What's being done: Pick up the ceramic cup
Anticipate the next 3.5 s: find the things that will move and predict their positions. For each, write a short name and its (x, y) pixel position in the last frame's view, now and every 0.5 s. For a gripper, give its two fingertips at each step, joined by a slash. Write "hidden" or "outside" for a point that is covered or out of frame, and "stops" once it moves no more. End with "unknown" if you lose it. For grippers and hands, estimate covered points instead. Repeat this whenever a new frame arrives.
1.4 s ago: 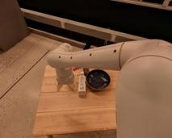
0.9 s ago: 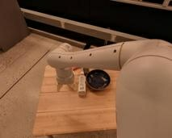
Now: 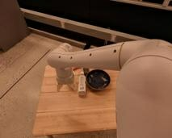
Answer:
white ceramic cup: (70, 77) (70, 77) (70, 77) (70, 77) (70, 77) (70, 77) (70, 77) (74, 78)
robot's right gripper: (60, 92)/(77, 90) (60, 92)/(77, 90) (62, 87)/(78, 84) (59, 80)/(74, 75) (61, 78)/(75, 73) (57, 78)/(69, 74) (60, 80)/(73, 77) (69, 81)/(73, 81)

